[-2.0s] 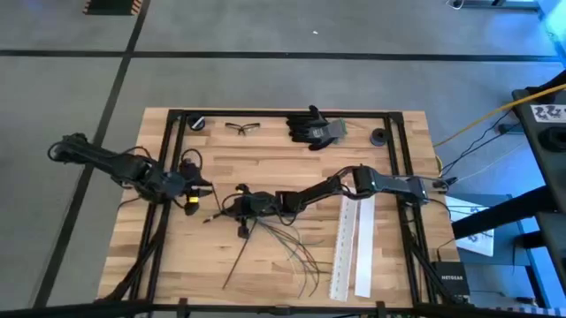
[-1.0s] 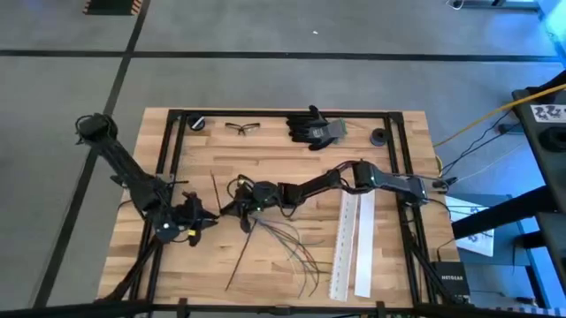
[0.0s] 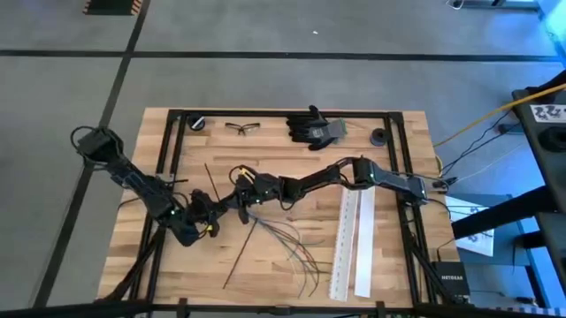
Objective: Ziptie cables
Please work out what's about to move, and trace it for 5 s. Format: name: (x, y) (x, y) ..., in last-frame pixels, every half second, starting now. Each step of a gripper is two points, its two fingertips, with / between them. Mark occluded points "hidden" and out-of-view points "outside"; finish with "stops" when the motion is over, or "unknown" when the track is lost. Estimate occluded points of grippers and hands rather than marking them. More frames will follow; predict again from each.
black zip tie: (213, 185) (215, 180) (215, 181) (216, 181) (217, 181) (217, 182) (221, 191) (221, 196) (216, 193) stops
left gripper: (228, 209)/(225, 206) (227, 208)/(225, 206) (227, 208)/(225, 206) (228, 208)/(226, 206) (228, 208)/(226, 207) (228, 208)/(226, 207) (228, 210)/(226, 208) (228, 213)/(226, 211) (227, 217)/(226, 215) (229, 220)/(227, 218) (231, 222)/(229, 217)
right gripper: (220, 205)/(220, 201) (220, 201)/(218, 199) (225, 208)/(224, 199) (225, 208)/(225, 198) (224, 204)/(223, 194) (222, 203)/(221, 197) (220, 201)/(219, 198) (222, 198)/(222, 193) (227, 195)/(228, 188) (226, 205)/(227, 196) (223, 211)/(225, 202)

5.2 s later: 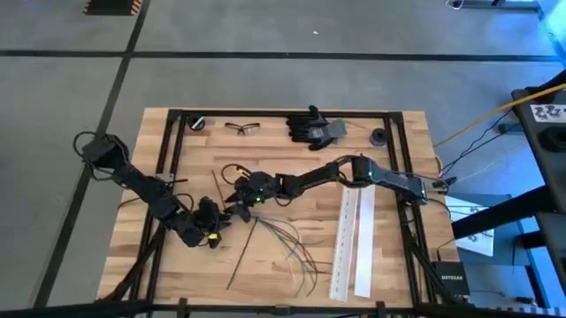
left gripper: (232, 223)/(229, 216) (226, 217)/(223, 209) (221, 210)/(216, 202) (217, 204)/(211, 196) (217, 204)/(211, 196) (217, 204)/(211, 196) (217, 204)/(211, 196) (217, 204)/(211, 196) (217, 201)/(211, 193) stops

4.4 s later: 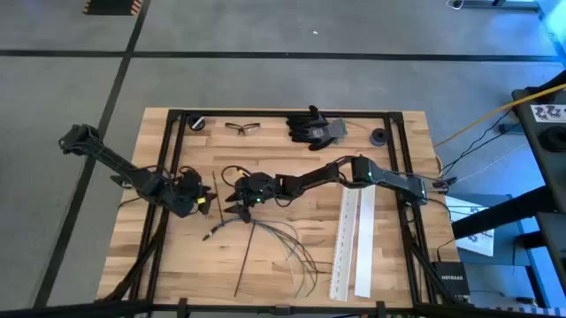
left gripper: (218, 195)/(211, 188) (217, 197)/(211, 190) (216, 199)/(211, 191) (216, 200)/(210, 192) (216, 200)/(210, 192) (216, 200)/(210, 192) (217, 199)/(211, 191) (218, 198)/(212, 190) (217, 202)/(211, 198) (223, 207)/(219, 204) (227, 205)/(225, 204)
right gripper: (223, 210)/(225, 201) (223, 210)/(225, 201) (223, 210)/(225, 201) (223, 211)/(224, 201) (222, 212)/(224, 202) (222, 213)/(223, 202) (224, 205)/(225, 194) (227, 196)/(227, 184) (232, 196)/(233, 184) (232, 205)/(233, 192) (233, 206)/(234, 193)

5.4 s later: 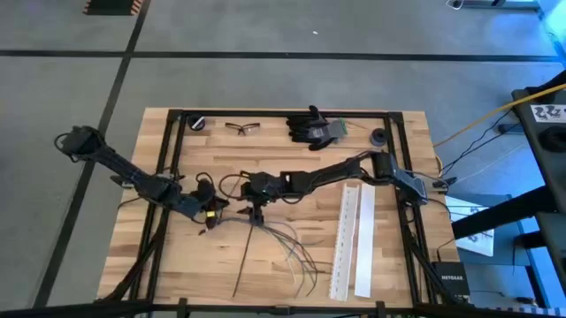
black zip tie: (243, 258) (239, 253) (237, 249) stops
black zip tie: (229, 197) (232, 193) (229, 185) (226, 182) (221, 183) (217, 186) (213, 191) (210, 199) (208, 204) stops
left gripper: (230, 203)/(228, 201) (232, 200)/(230, 198) (232, 193)/(230, 191) (232, 190)/(230, 188) (230, 185)/(228, 184) (227, 183)/(225, 182) (223, 190)/(221, 188) (216, 201)/(214, 199) (214, 206)/(212, 204) (218, 206)/(217, 204) (221, 207)/(220, 205)
right gripper: (236, 212)/(237, 199) (230, 211)/(234, 200) (224, 208)/(227, 200) (222, 206)/(225, 199) stops

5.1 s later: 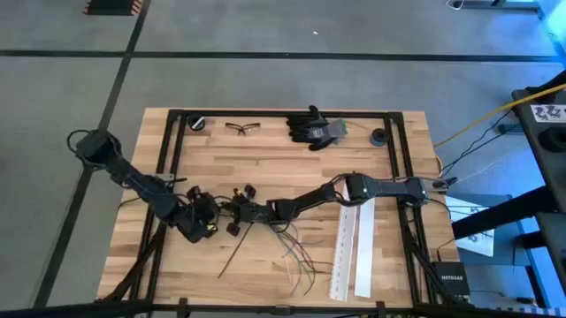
black zip tie: (211, 208) (210, 207) (209, 207) (207, 202) (212, 196) (216, 192) (215, 190) (215, 189) (216, 186) stops
left gripper: (222, 208)/(220, 206) (219, 208)/(218, 206) (216, 208)/(214, 206) (206, 204)/(204, 202) (198, 209)/(197, 202) (206, 215)/(204, 207) (215, 214)/(212, 207) (219, 209)/(217, 200) (222, 204)/(220, 195) stops

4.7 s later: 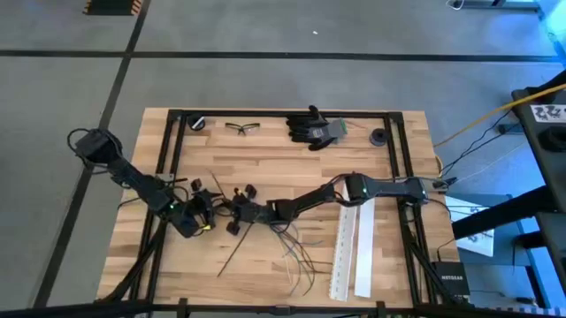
black zip tie: (218, 186) (219, 183) (220, 179) (222, 181) (222, 183) (221, 187) (220, 193) stops
left gripper: (224, 203)/(222, 193) (224, 204)/(222, 197) (224, 205)/(222, 201) (223, 208)/(222, 206) (224, 209)/(222, 207) (224, 212)/(222, 209) (223, 216)/(221, 212) (222, 222)/(219, 213) (222, 224)/(219, 216) (222, 220)/(219, 212) (224, 211)/(220, 205)

